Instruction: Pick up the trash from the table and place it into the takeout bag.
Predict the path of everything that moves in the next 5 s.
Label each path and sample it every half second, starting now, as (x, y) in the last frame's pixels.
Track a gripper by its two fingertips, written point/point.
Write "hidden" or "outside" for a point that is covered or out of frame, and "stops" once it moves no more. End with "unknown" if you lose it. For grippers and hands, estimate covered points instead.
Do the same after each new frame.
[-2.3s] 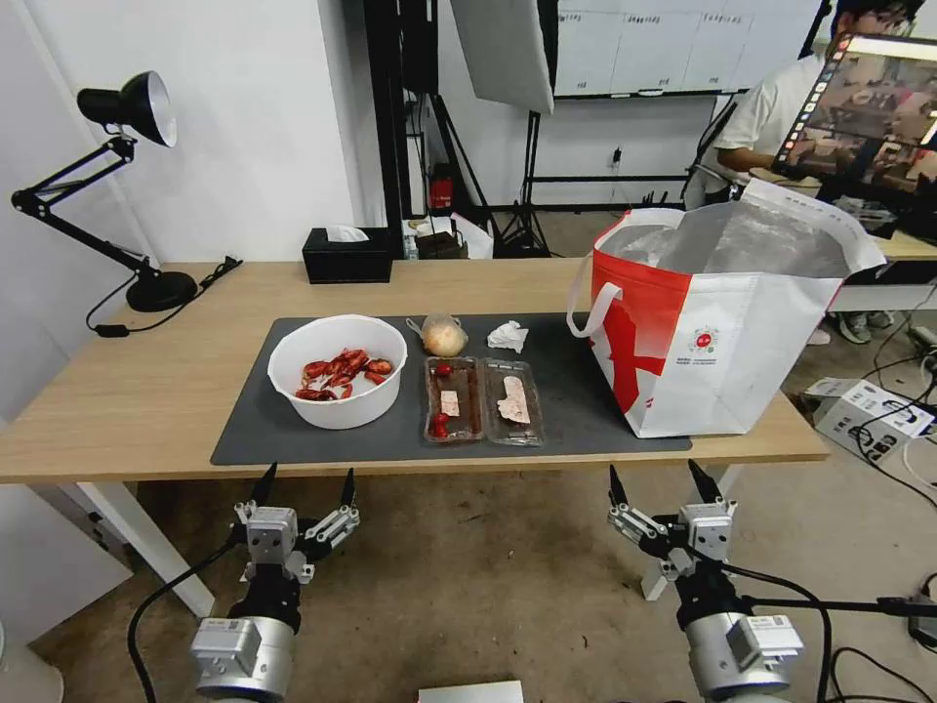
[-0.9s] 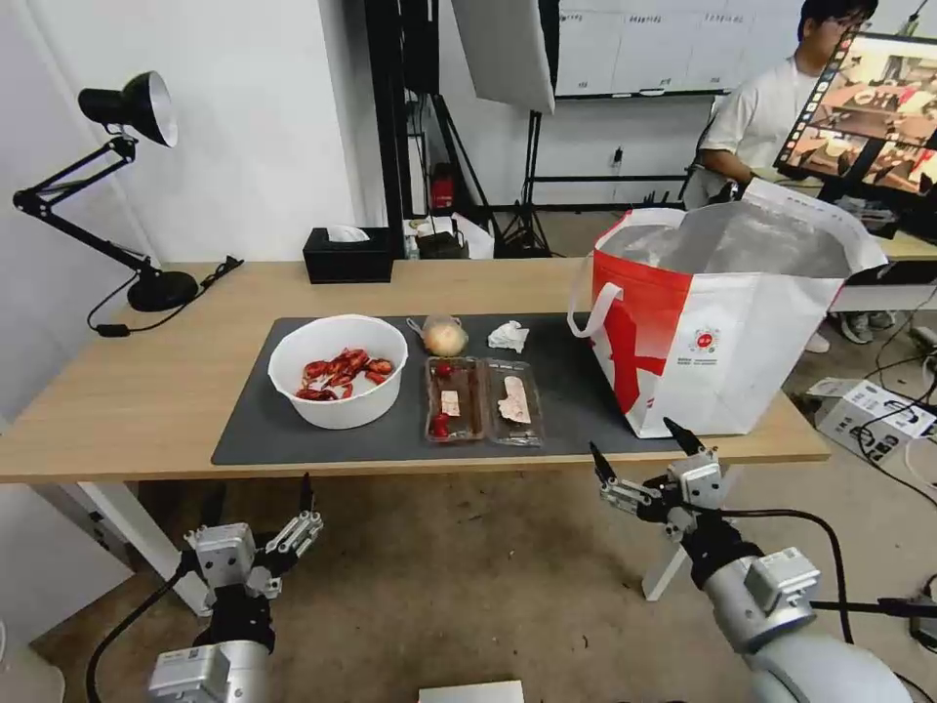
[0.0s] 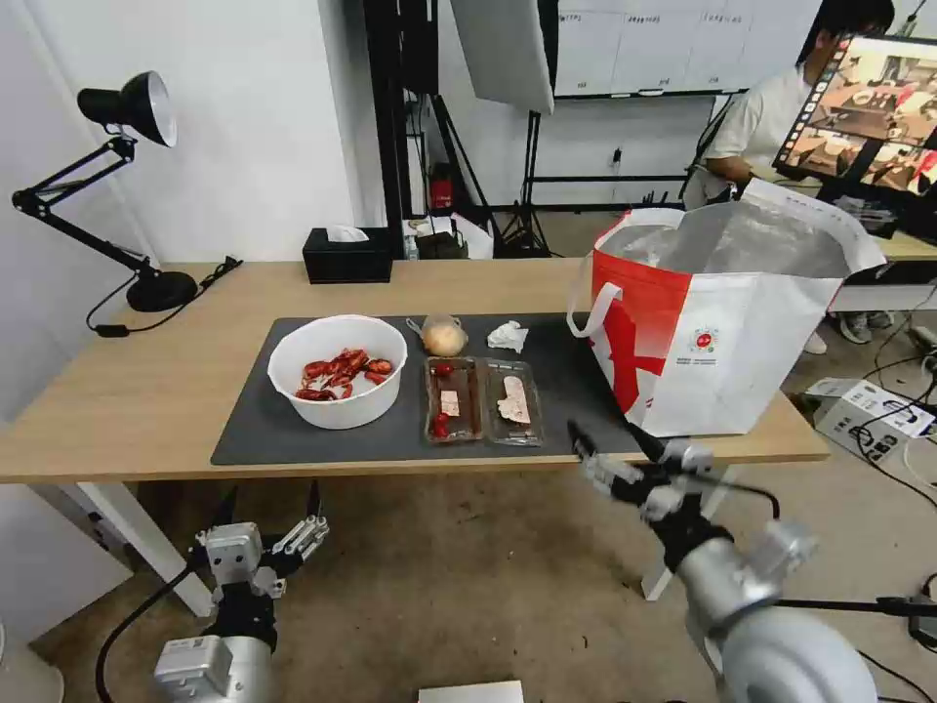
clear plastic clamshell box: (483, 401) (483, 401) (483, 401) (483, 401) (483, 401) (484, 397) (484, 392) (472, 386) (459, 387) stops
robot's left gripper: (236, 492)/(317, 483) (232, 494)/(314, 485) (227, 508)/(308, 500) (224, 509)/(304, 500) (224, 507)/(304, 498) (227, 511)/(307, 501) (227, 508)/(306, 499) (229, 507)/(307, 496) (225, 509)/(304, 498) (222, 506)/(301, 495) (228, 499)/(306, 490)
robot's right gripper: (631, 429)/(571, 428) (564, 434)/(542, 386) (533, 443)/(507, 393) (519, 449)/(494, 398) (513, 452)/(488, 400) (511, 449)/(488, 397) (519, 426)/(495, 377) (521, 398)/(488, 356) (466, 398)/(432, 359) (451, 393)/(417, 353) (460, 304)/(429, 317)

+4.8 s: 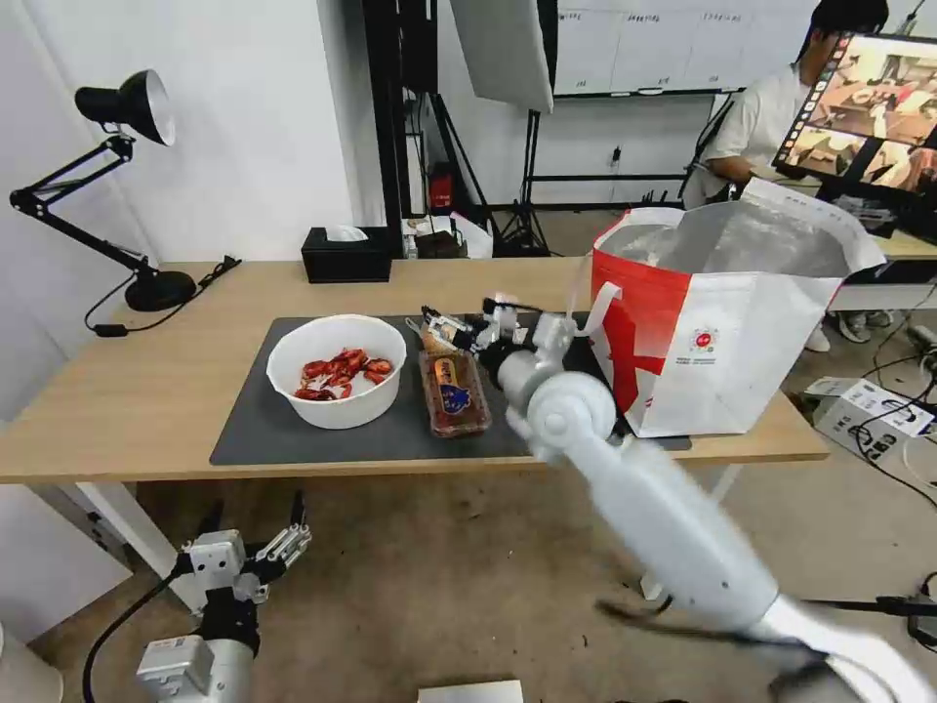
robot's left gripper: (223, 503)/(302, 492) (230, 498)/(308, 489) (235, 494)/(311, 483) (299, 458)/(356, 451) (345, 433)/(385, 419) (381, 424)/(410, 396) (399, 423)/(428, 393) (415, 425)/(444, 395) (419, 427)/(449, 397) (428, 421)/(458, 391) (436, 413)/(454, 395)
robot's right gripper: (467, 314)/(424, 310) (443, 324)/(430, 333) (439, 352)/(438, 352) (439, 354)/(439, 355) (443, 354)/(443, 354) (445, 353)/(445, 354) (450, 353)/(450, 353) stops

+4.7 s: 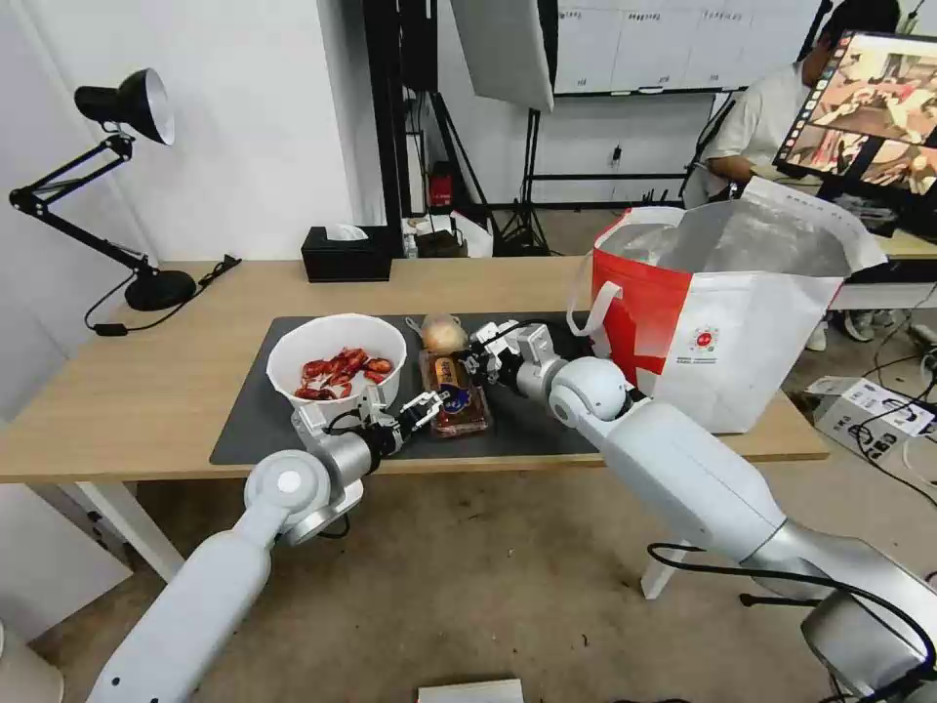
clear plastic clamshell box: (454, 392) (454, 391) (457, 388) (454, 354) (447, 303) (504, 214) (572, 183) (647, 189) (690, 207) hidden hidden
robot's left gripper: (430, 419)/(457, 391) (438, 410)/(448, 400) (438, 401)/(438, 401) (445, 395)/(445, 395) (428, 320)/(429, 320) (469, 221)/(469, 221) (578, 176)/(578, 176) (645, 206)/(645, 206) (667, 224)/(667, 224) (653, 226)/(686, 226) (522, 236)/(578, 233)
robot's right gripper: (454, 355)/(454, 355) (454, 355)/(453, 355) (454, 352)/(454, 352) (502, 307)/(502, 307) (578, 345)/(578, 345) (623, 450)/(613, 452) (642, 479)/(598, 491) (647, 489)/(582, 507) (646, 492)/(581, 509) (643, 496)/(579, 514) (637, 484)/(572, 503)

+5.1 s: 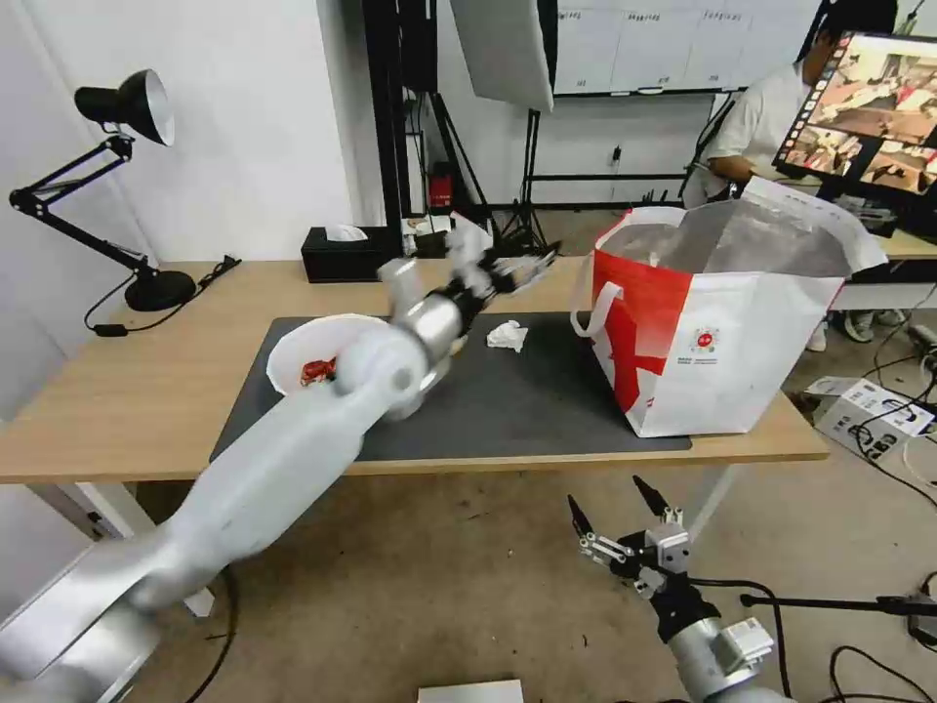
robot's left gripper: (489, 260)/(543, 260) (390, 306)/(444, 312) (315, 372)/(377, 383) (291, 450)/(356, 456) (293, 485)/(358, 489) (297, 488)/(362, 493) (299, 489)/(364, 493) (303, 490)/(367, 495) (308, 486)/(372, 492) (295, 482)/(359, 486) (298, 477)/(361, 482)
robot's right gripper: (636, 478)/(571, 497) (632, 470)/(567, 488) (633, 466)/(568, 482) (634, 466)/(569, 481) (646, 471)/(579, 483) (645, 476)/(578, 488) (645, 478)/(578, 489) (644, 475)/(578, 487) (607, 421)/(543, 443) (543, 357)/(486, 380) (513, 315)/(461, 326)

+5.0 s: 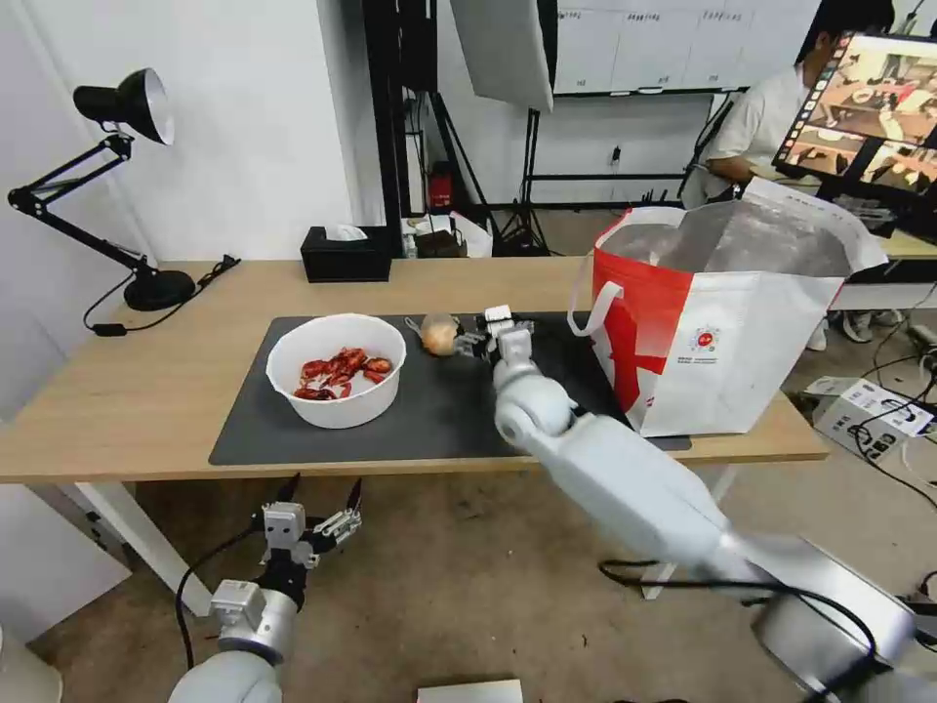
crumpled white tissue: hidden (507, 337) (507, 337) (506, 336) (506, 330) (508, 302) (510, 274) (529, 231) (649, 171) (685, 189) hidden
robot's right gripper: (513, 315)/(461, 326) (532, 319)/(483, 323) (531, 329)/(482, 330) (531, 333)/(483, 334) (524, 333)/(490, 333) (513, 330)/(506, 331) (512, 297)/(511, 297) (531, 239)/(530, 239) (666, 186)/(665, 186) (715, 220)/(699, 218) (734, 228)/(678, 223)

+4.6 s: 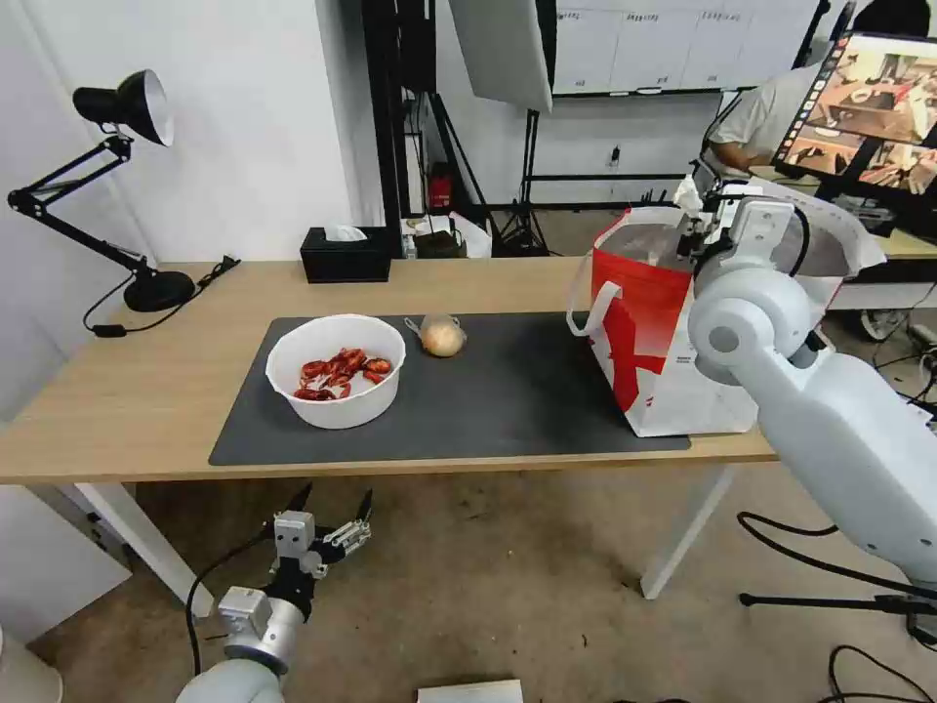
robot's right gripper: (719, 224)/(695, 221) (739, 228)/(674, 223) (702, 196)/(630, 187) (626, 249)/(558, 266) (631, 383)/(562, 403) (649, 459)/(577, 471) (668, 475)/(594, 479) (660, 485)/(587, 490) (658, 480)/(586, 486) (628, 419)/(561, 432) (558, 320)/(501, 341)

